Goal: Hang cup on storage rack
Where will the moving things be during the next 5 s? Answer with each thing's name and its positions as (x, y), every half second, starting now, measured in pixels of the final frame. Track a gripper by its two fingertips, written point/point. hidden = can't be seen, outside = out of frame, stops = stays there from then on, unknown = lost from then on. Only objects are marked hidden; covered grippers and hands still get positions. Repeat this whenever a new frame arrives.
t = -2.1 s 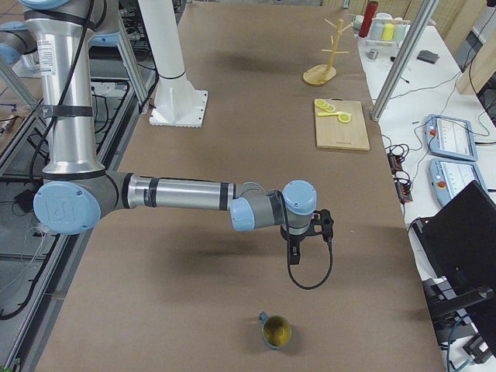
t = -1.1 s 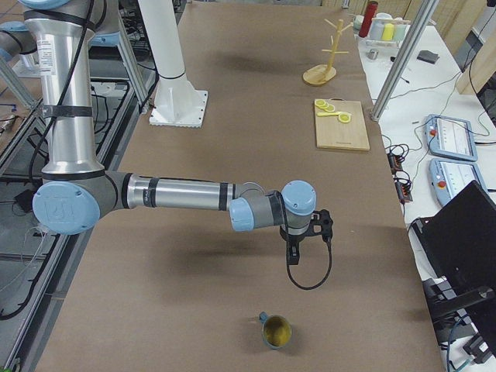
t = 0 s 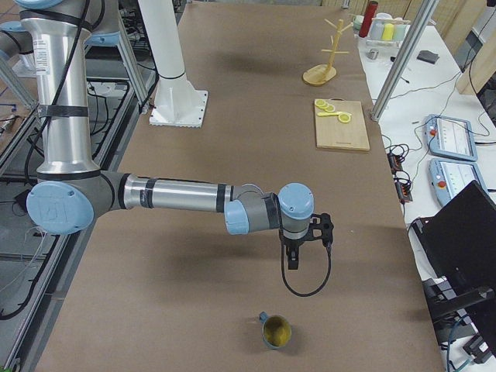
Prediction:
robot's right gripper: (291, 236)/(292, 263) (289, 238)/(289, 266) (276, 245)/(275, 273) (275, 271)/(271, 300) (275, 295)/(273, 326) (271, 311)/(268, 344) (270, 322)/(267, 356) (274, 329)/(271, 359) (273, 333)/(269, 360) stops

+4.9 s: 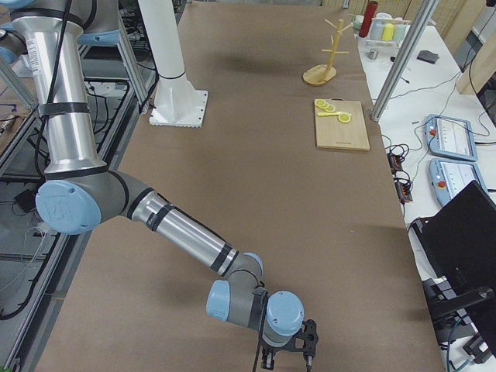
blue cup with yellow inside: hidden hidden hidden hidden hidden hidden (303, 243) (298, 212) (292, 177) (286, 142) (276, 124)
robot's right gripper: (269, 334)/(266, 359) (270, 327)/(266, 360) (269, 330)/(266, 356) (268, 341)/(268, 344) (283, 326)/(283, 328) (296, 298)/(296, 300) (306, 256)/(307, 258) (305, 209)/(306, 210) (299, 172)/(300, 173) (289, 142)/(289, 143) (277, 125)/(278, 126)

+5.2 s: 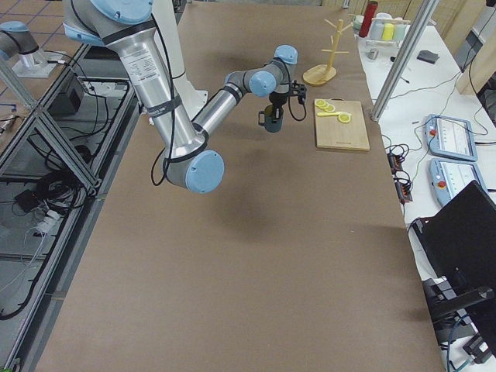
blue cup with yellow inside: (272, 120) (270, 115) (267, 111) (265, 106) (264, 105) (263, 104) hidden hidden hidden hidden (263, 104)
robot's left gripper: outside outside outside outside outside outside outside/(279, 2) (283, 10)/(281, 12) (282, 26)/(276, 25) (283, 47)/(274, 46) (272, 72)/(261, 73)
robot's right gripper: (274, 122)/(274, 123) (266, 118)/(266, 118) (266, 112)/(266, 112) (262, 107)/(261, 107) (257, 106)/(257, 106) (258, 104)/(255, 106) (275, 91)/(263, 101) (288, 104)/(275, 116) (294, 132)/(284, 147) (303, 159)/(295, 176) (308, 172)/(302, 191)

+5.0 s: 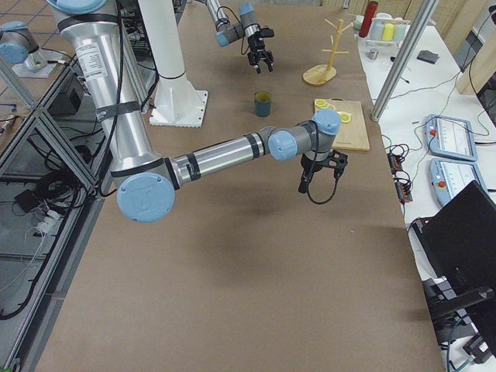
blue cup with yellow inside: (263, 104) (263, 104) (263, 104) (263, 104) (263, 102) (263, 96) (278, 80) (299, 58) (314, 45) (320, 43) (326, 40)
robot's left gripper: (271, 73)/(260, 75) (258, 87)/(247, 90) (260, 94)/(249, 97) (260, 95)/(251, 98) (257, 96)/(254, 97) (255, 92)/(252, 92) (269, 76)/(266, 76) (293, 53)/(292, 52) (306, 37)/(306, 35) (311, 36)/(313, 34) (318, 35)/(320, 32)
robot's right gripper: (308, 173)/(302, 192) (313, 184)/(307, 204) (313, 185)/(308, 204) (313, 185)/(308, 205) (313, 186)/(307, 205) stops

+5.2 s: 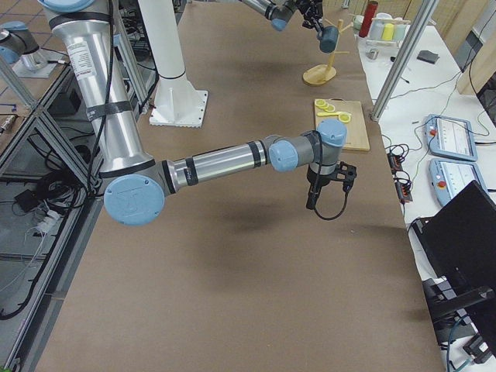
blue cup with yellow inside: (328, 40) (330, 38) (333, 37) (335, 36) (339, 31) (341, 31) (342, 32) (342, 33) stops
robot's left gripper: (320, 33)/(322, 30) (325, 27)/(327, 23) (328, 28)/(331, 25) (326, 32)/(328, 29) (330, 26)/(332, 22) (330, 28)/(332, 24) (331, 28)/(333, 24) (333, 28)/(335, 24) (333, 29)/(335, 25) (330, 30)/(332, 26) (326, 31)/(328, 28)

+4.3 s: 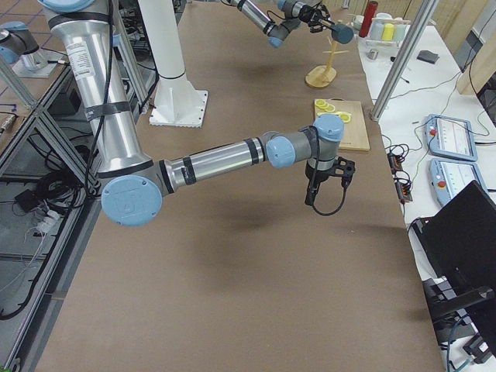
robot's left gripper: (331, 30)/(334, 26) (327, 31)/(329, 27) (325, 32)/(327, 28) (326, 31)/(328, 27) (325, 32)/(327, 28) (324, 33)/(327, 30) (323, 36)/(327, 28) (322, 32)/(328, 23) (317, 19)/(324, 9) (312, 16)/(318, 4) (313, 11)/(317, 2)

